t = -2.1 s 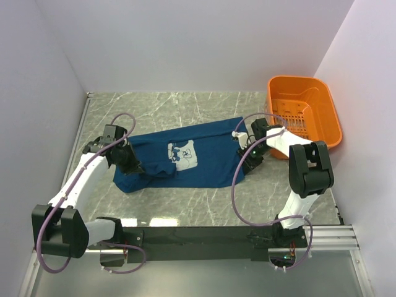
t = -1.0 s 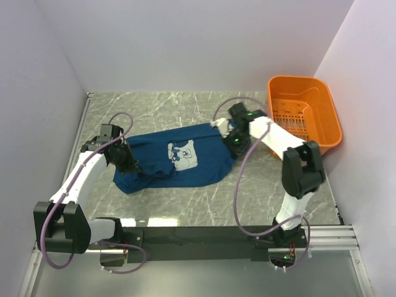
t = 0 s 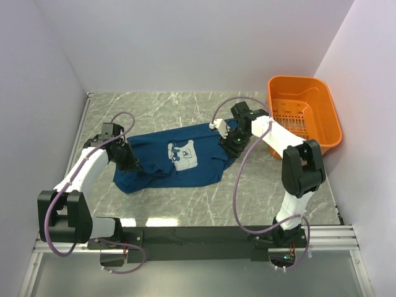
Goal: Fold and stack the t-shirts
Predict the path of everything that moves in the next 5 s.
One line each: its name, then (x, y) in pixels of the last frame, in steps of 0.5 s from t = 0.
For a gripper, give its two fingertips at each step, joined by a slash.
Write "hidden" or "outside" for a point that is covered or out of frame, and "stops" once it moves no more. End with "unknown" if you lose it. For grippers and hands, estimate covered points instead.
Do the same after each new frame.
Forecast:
blue t-shirt with white print: (179, 157) (179, 157) (182, 157) (186, 157) (188, 156) (187, 154) stops
robot's left gripper: (141, 169)/(141, 169) (141, 169)/(141, 169) (141, 169)/(141, 169) (141, 169)/(141, 169) (138, 170)/(138, 170) (144, 146)/(144, 146) (144, 132)/(144, 132) (141, 128)/(141, 128) (140, 123)/(140, 123) (146, 123)/(146, 123) (149, 150)/(149, 150)
robot's right gripper: (229, 159)/(232, 153) (225, 161)/(227, 155) (232, 159)/(232, 159) (262, 173)/(262, 173) (266, 168)/(266, 168) (260, 164)/(260, 164) (259, 160)/(259, 160) (259, 156)/(259, 156) (259, 153)/(259, 153) (258, 151)/(258, 151) (258, 155)/(258, 155)

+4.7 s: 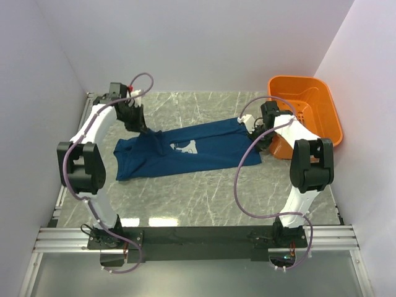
robot's left gripper: (148, 132)/(148, 132) (149, 168)/(149, 168) (148, 185)/(148, 185) (156, 192)/(156, 192) (158, 187)/(158, 187) (156, 162)/(156, 162) (151, 140)/(151, 140) (149, 131)/(149, 131) (149, 128)/(149, 128) (148, 124)/(148, 124) (148, 124)/(148, 124)
robot's right gripper: (257, 151)/(257, 151) (262, 156)/(262, 156) (263, 158)/(263, 158) (263, 158)/(263, 158) (262, 158)/(262, 158) (259, 155)/(259, 155) (257, 150)/(257, 150) (257, 148)/(257, 148) (256, 143)/(256, 143) stops

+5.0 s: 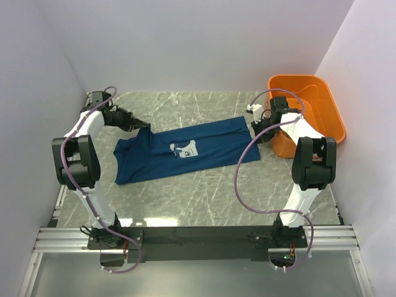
blue t-shirt with white print: (185, 150) (184, 150) (187, 152) (187, 156) (185, 161) (186, 162) (186, 163) (187, 162) (188, 159) (188, 157) (188, 156)
robot's left gripper: (148, 124)/(148, 124) (148, 123)/(148, 123) (146, 141)/(146, 141) (148, 177)/(148, 177) (151, 199)/(151, 199) (149, 193)/(149, 193) (151, 189)/(151, 189) (149, 165)/(149, 165) (148, 151)/(148, 151) (148, 138)/(148, 138) (144, 138)/(144, 138)
robot's right gripper: (257, 142)/(257, 142) (254, 140)/(254, 140) (260, 152)/(260, 152) (265, 173)/(265, 173) (268, 173)/(268, 173) (269, 179)/(269, 179) (264, 171)/(264, 171) (260, 170)/(260, 170) (260, 166)/(260, 166) (260, 165)/(260, 165) (258, 161)/(258, 161)

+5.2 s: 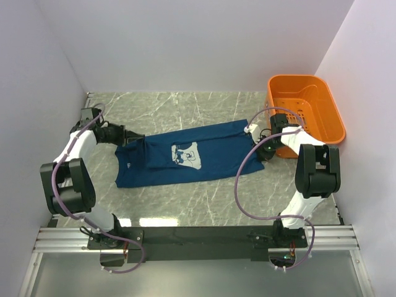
robot's left gripper: (143, 136)/(143, 136) (143, 135)/(143, 135) (143, 133)/(143, 133) (143, 131)/(143, 131) (140, 128)/(140, 128) (140, 129)/(140, 129) (140, 129)/(140, 129) (140, 135)/(141, 126) (117, 140)/(124, 128) (115, 176)/(124, 160) (112, 181)/(121, 163)
robot's right gripper: (258, 160)/(258, 160) (257, 154)/(257, 154) (258, 150)/(258, 150) (257, 151)/(257, 151) (257, 151)/(257, 151) (257, 151)/(257, 151) (254, 148)/(255, 146) (250, 147)/(254, 143) (218, 156)/(219, 150) (153, 161)/(156, 153) (151, 161)/(156, 153)

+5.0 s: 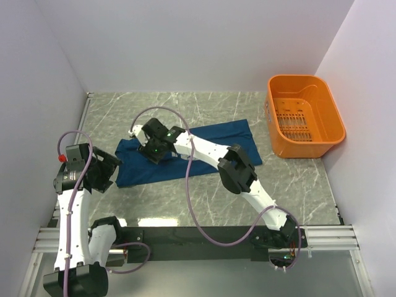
robot's left gripper: (112, 181)/(121, 163) (112, 183)/(121, 164) (113, 185)/(122, 167) (114, 187)/(123, 169) (118, 185)/(125, 175) (115, 180)/(123, 172) (122, 176)/(129, 171) (124, 177)/(127, 175) (127, 176)/(127, 176) stops
robot's right gripper: (151, 163)/(155, 155) (153, 162)/(154, 161) (158, 150)/(159, 150) (168, 140)/(172, 136) (200, 140)/(205, 133) (232, 163)/(236, 158) (244, 162)/(249, 158) (247, 162)/(252, 158) (256, 162)/(263, 158) (264, 157)/(271, 154) (257, 157)/(264, 155)

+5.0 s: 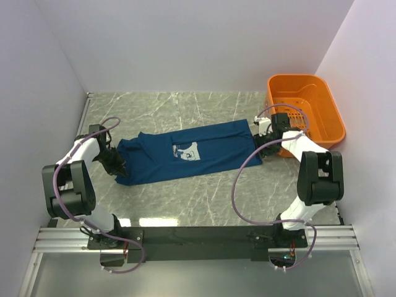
robot's left gripper: (127, 175)/(127, 175) (127, 175)/(127, 175) (127, 175)/(127, 175) (127, 175)/(127, 175) (122, 173)/(122, 173) (123, 179)/(123, 179) (122, 179)/(122, 179) (120, 184)/(120, 184) (121, 187)/(121, 187) (115, 190)/(123, 183) (111, 166)/(122, 153)
robot's right gripper: (257, 157)/(264, 155) (255, 155)/(261, 153) (255, 155)/(257, 155) (257, 155)/(257, 155) (260, 155)/(260, 155) (256, 158)/(262, 156) (256, 158)/(256, 158) (258, 157)/(258, 157) (260, 166)/(260, 166) (259, 166)/(265, 163) (246, 169)/(250, 164)

